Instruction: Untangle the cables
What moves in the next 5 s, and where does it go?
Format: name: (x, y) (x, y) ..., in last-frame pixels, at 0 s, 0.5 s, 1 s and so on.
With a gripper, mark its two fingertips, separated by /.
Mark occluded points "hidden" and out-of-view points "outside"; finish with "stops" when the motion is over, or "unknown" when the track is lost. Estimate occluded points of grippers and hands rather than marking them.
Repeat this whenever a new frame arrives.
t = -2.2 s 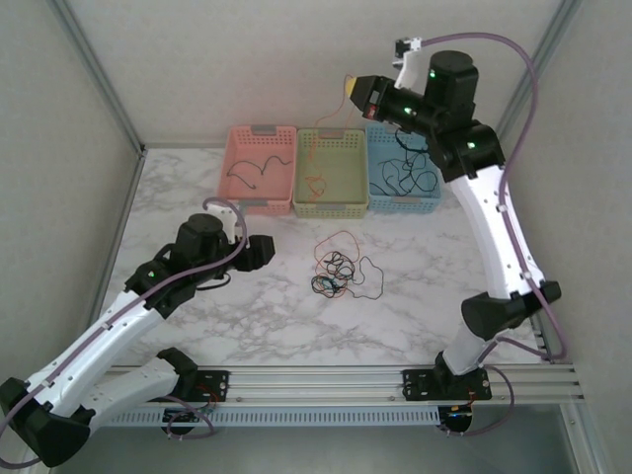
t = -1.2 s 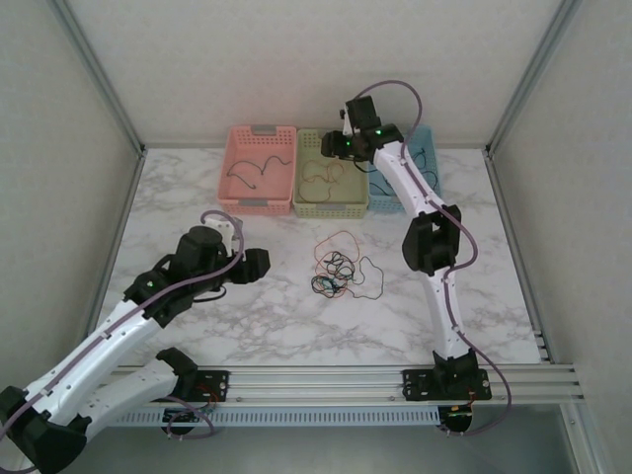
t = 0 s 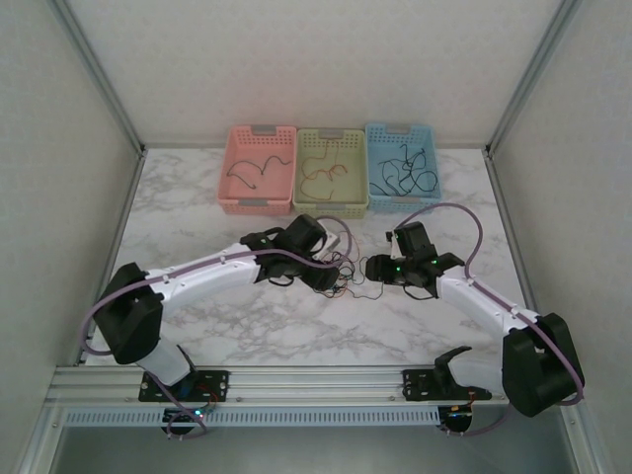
orange cable: (335, 261) (335, 261) (334, 260) (331, 256) (325, 252) (322, 250) (321, 255) (324, 258) (331, 252) (330, 247) (327, 243)
teal cable: (329, 283) (329, 283) (329, 282) (327, 276) (323, 264) (321, 259) (320, 258) (315, 258) (302, 260) (286, 256) (268, 250)
long thin black cable: (354, 279) (354, 279) (354, 278) (351, 274) (343, 267) (339, 263) (339, 263) (348, 260) (372, 253) (386, 254) (397, 258)
small coiled black cable: (339, 269) (339, 269) (339, 268) (337, 265) (331, 260) (329, 258) (330, 258) (335, 260) (344, 263) (352, 266) (359, 268)
looped black cable: (336, 271) (336, 271) (336, 270) (334, 266) (331, 261) (330, 259) (331, 259) (338, 260) (350, 262) (359, 264) (368, 265)
robot's left gripper: (310, 260)/(330, 273) (309, 264)/(321, 286) (316, 271)/(323, 288) (321, 267)/(321, 267) (312, 252)/(313, 253) (310, 259)/(311, 259) (311, 259)/(311, 259) (304, 255)/(304, 255) (278, 265)/(279, 265) (263, 267)/(263, 267) (227, 256)/(228, 256)
robot's right gripper: (370, 269)/(385, 271) (373, 273)/(389, 276) (374, 274)/(389, 276) (373, 276)/(388, 278) (368, 263)/(382, 265) (341, 260)/(359, 254) (328, 267)/(335, 263) (346, 250)/(346, 250) (387, 245)/(387, 245) (413, 250)/(413, 251) (434, 262)/(434, 262)

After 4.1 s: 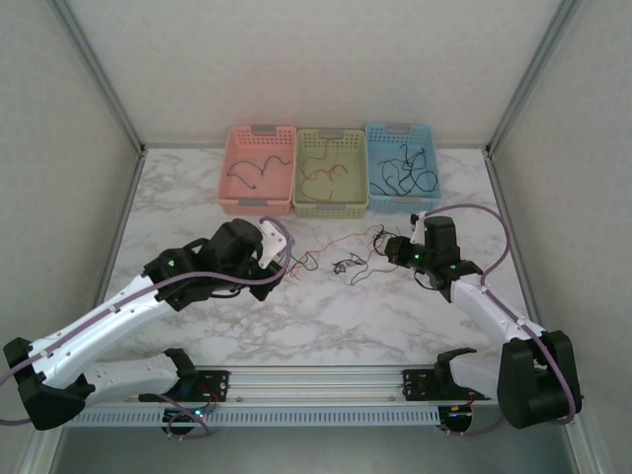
orange cable: (333, 251) (330, 247) (327, 242) (324, 238) (316, 260) (317, 261) (326, 260) (350, 258) (368, 256) (371, 259) (373, 262)
teal cable: (299, 261) (282, 255) (265, 249) (248, 243) (278, 248) (288, 249) (289, 248) (287, 248) (280, 239) (268, 215) (255, 191)
long thin black cable: (377, 252) (388, 255) (399, 258) (410, 262) (394, 265) (385, 267) stops
small coiled black cable: (346, 264) (353, 266) (361, 269) (368, 272) stops
looped black cable: (353, 263) (361, 264) (370, 265) (378, 267) stops
robot's left gripper: (278, 265)/(279, 266) (257, 266)/(258, 267) (217, 252)/(217, 252) (216, 247)/(216, 247) (253, 250)/(253, 250) (267, 251)/(267, 252) (270, 252)/(270, 252) (263, 255)/(264, 255) (256, 248)/(256, 249) (247, 186)/(247, 186) (245, 169)/(258, 166)
robot's right gripper: (388, 245)/(388, 245) (420, 254)/(421, 254) (437, 263)/(437, 264) (426, 255)/(426, 255) (363, 240)/(380, 239) (313, 267)/(326, 251) (304, 259)/(305, 257) (353, 223)/(353, 223) (377, 227)/(377, 227) (377, 236)/(377, 236) (382, 241)/(382, 241)

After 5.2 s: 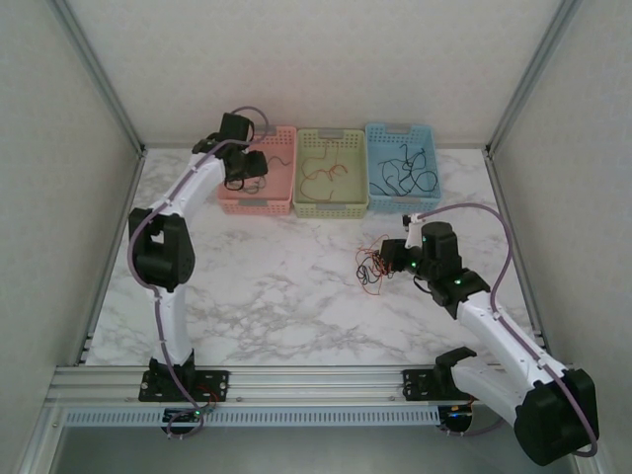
orange cable: (374, 263) (385, 233) (396, 203) (392, 172) (388, 175) (385, 189) (369, 199) (334, 232) (321, 237) (308, 241) (310, 242)
long thin black cable: (382, 265) (388, 261) (395, 258) (380, 250) (370, 257) (368, 259) (368, 258) (341, 269) (336, 269) (331, 270) (329, 269)
small coiled black cable: (367, 273) (379, 271) (392, 269) (370, 283) stops
looped black cable: (378, 267) (384, 263) (391, 260) (381, 250) (369, 252) (366, 253) (366, 252) (352, 268) stops
robot's left gripper: (241, 171)/(259, 167) (242, 193)/(261, 189) (271, 236)/(288, 237) (306, 221)/(322, 230) (355, 207)/(372, 223) (371, 200)/(371, 200) (355, 195)/(355, 195) (312, 193)/(313, 193) (306, 195)/(306, 195) (292, 197)/(292, 198) (287, 191)/(287, 191)
robot's right gripper: (383, 243)/(383, 243) (382, 219)/(382, 219) (390, 148)/(390, 148) (389, 91)/(389, 91) (385, 99)/(385, 99) (384, 108)/(384, 108) (387, 136)/(395, 139) (367, 229)/(390, 232) (365, 233)/(393, 234) (389, 222)/(409, 228) (350, 251)/(354, 249)

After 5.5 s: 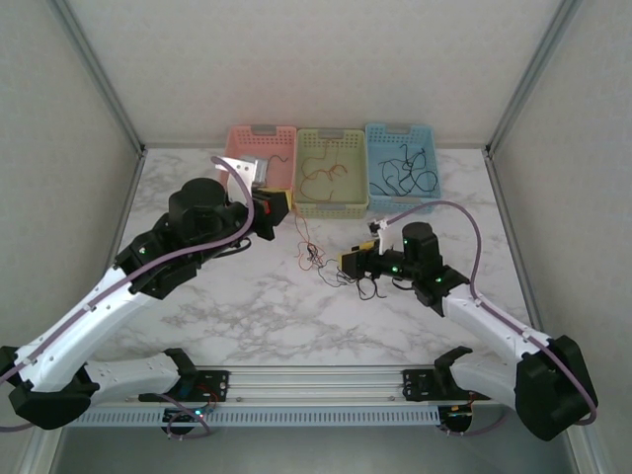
orange cable: (306, 239) (299, 234) (285, 232) (270, 229) (246, 227) (169, 232) (156, 211) (238, 152) (290, 141) (321, 161) (318, 174)
long thin black cable: (328, 268) (323, 262) (304, 268) (286, 274) (282, 274) (301, 272) (320, 271) (340, 271) (349, 272) stops
looped black cable: (351, 273) (347, 273) (322, 281) (298, 290) (291, 292) (307, 283) (322, 277) (337, 277) (343, 277) stops
robot's left gripper: (283, 190)/(283, 190) (273, 183)/(273, 183) (254, 181)/(254, 181) (247, 181)/(247, 182) (232, 181)/(232, 181) (120, 181)/(120, 181) (146, 166)/(147, 166) (239, 113)/(239, 113) (311, 87)/(311, 87) (315, 97)/(316, 97) (318, 132)/(336, 132)
robot's right gripper: (338, 257)/(352, 249) (321, 266)/(338, 253) (300, 275)/(312, 258) (278, 288)/(286, 270) (276, 279)/(276, 279) (320, 262)/(320, 262) (330, 253)/(330, 253) (359, 249)/(359, 249) (371, 260)/(371, 260) stops

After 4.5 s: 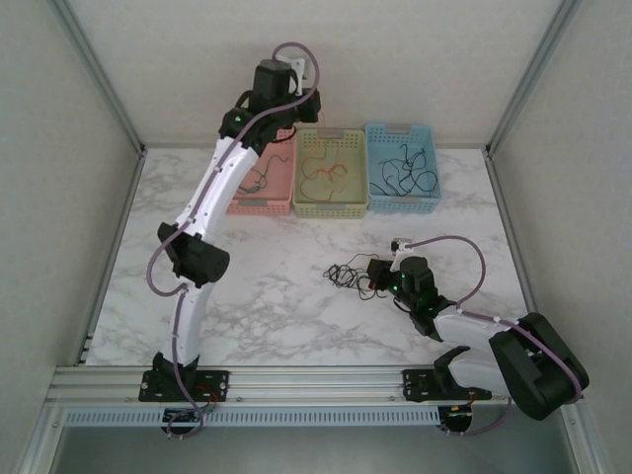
orange cable: (321, 161) (318, 174) (315, 187) stops
long thin black cable: (351, 272) (352, 271) (354, 270) (358, 246) (363, 222) (377, 244) (397, 269) (404, 278) stops
looped black cable: (343, 276) (343, 276) (344, 276) (354, 267) (363, 258) (377, 268) (374, 277) (373, 280) (373, 281) (373, 281) (380, 274)
robot's left gripper: (315, 96)/(316, 96) (318, 132)/(336, 131) (305, 160)/(327, 162) (298, 227)/(318, 234) (300, 242)/(318, 249) (303, 257)/(320, 264) (326, 254)/(343, 263) (359, 256)/(375, 265) (365, 262)/(379, 273) (369, 265)/(383, 276) (374, 271)/(379, 275)
robot's right gripper: (371, 259)/(371, 259) (373, 258)/(373, 258) (372, 254)/(372, 254) (374, 225)/(374, 225) (384, 179)/(384, 179) (401, 213)/(401, 213) (461, 248)/(461, 248) (464, 247)/(464, 247) (461, 256)/(461, 256) stops

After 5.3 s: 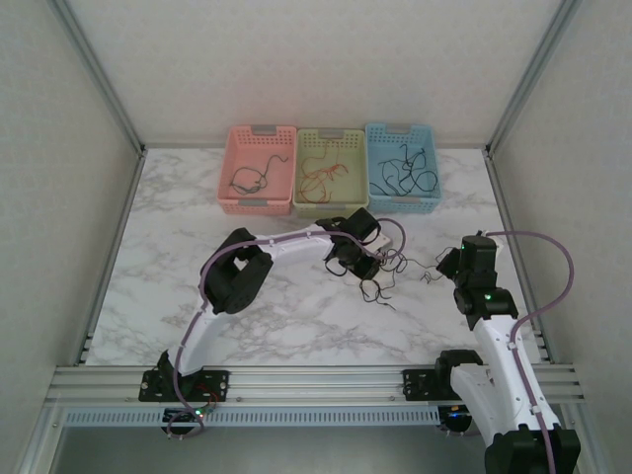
long thin black cable: (412, 273) (412, 272) (412, 272) (412, 272) (408, 274) (400, 270) (404, 250) (440, 172) (416, 122) (406, 131) (403, 152)
small coiled black cable: (371, 290) (371, 290) (371, 290) (371, 290) (366, 290) (320, 278) stops
looped black cable: (391, 262) (392, 261) (393, 261) (392, 261) (357, 264) (278, 250) (278, 253) (279, 256) (281, 258) stops
robot's left gripper: (373, 272)/(374, 272) (371, 254)/(384, 262) (379, 247)/(395, 255) (379, 254)/(384, 256) (342, 255)/(342, 255) (258, 246)/(259, 246) (256, 248)/(256, 248) (259, 252)/(260, 252) (261, 253)/(261, 253) stops
robot's right gripper: (459, 256)/(459, 256) (458, 256)/(458, 256) (458, 256)/(458, 256) (458, 256)/(458, 256) (461, 256)/(461, 256) (461, 257)/(461, 257) (450, 222)/(450, 222) (460, 128)/(460, 128) (454, 71)/(454, 71) (446, 62)/(446, 62) (428, 98)/(434, 103)

